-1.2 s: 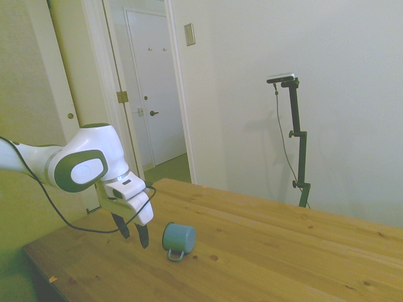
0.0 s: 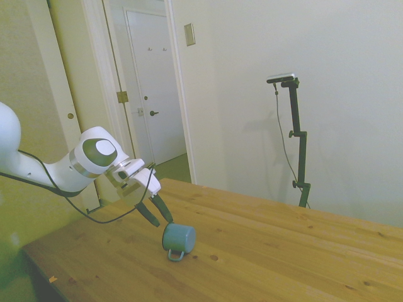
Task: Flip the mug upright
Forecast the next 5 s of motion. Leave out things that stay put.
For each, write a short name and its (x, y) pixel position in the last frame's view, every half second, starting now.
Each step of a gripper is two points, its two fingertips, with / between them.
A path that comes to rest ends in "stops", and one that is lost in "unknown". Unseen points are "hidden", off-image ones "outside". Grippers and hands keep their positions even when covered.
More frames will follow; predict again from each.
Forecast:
blue mug: (178, 240) (182, 241) (186, 242) (189, 242) (189, 242) (193, 243) (195, 240) (193, 230) (190, 219) (187, 215) (182, 218)
gripper: (170, 220)/(158, 224) (176, 219)/(168, 229) (186, 221)/(180, 233) (194, 227)/(188, 238) (197, 229)/(191, 240) (198, 232)/(194, 239) (197, 234)/(196, 236) (198, 232)/(198, 232) (193, 213)/(193, 213) (187, 200)/(187, 200) (185, 208)/(185, 208)

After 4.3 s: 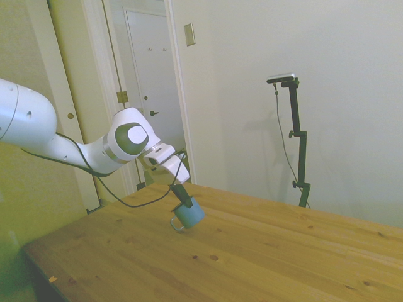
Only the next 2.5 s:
blue mug: (188, 213) (184, 217) (180, 221) (178, 224) (178, 228) (178, 228)
gripper: (190, 205)/(190, 205) (182, 200)/(182, 200) (185, 214)/(185, 214) (185, 221)/(185, 221) (185, 225)/(185, 225) (186, 223)/(182, 219)

